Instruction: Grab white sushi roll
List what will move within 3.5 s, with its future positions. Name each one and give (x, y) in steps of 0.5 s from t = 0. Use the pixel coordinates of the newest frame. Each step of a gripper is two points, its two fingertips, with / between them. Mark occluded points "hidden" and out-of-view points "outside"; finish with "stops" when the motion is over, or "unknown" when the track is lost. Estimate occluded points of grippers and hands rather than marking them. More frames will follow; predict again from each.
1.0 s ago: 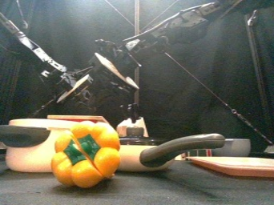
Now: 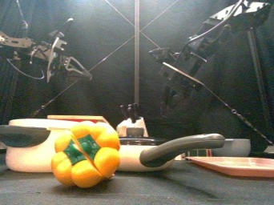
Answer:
left gripper: (91, 79)/(88, 80) (82, 71)/(80, 72) (81, 73)/(78, 74) (80, 74)/(78, 75) (80, 75)/(77, 76) stops
right gripper: (162, 113)/(165, 116) (153, 116)/(165, 120) (155, 127)/(170, 132) (156, 136)/(171, 141) (157, 146)/(172, 150) (158, 151)/(170, 154) (160, 152)/(169, 154) (161, 152)/(168, 154)

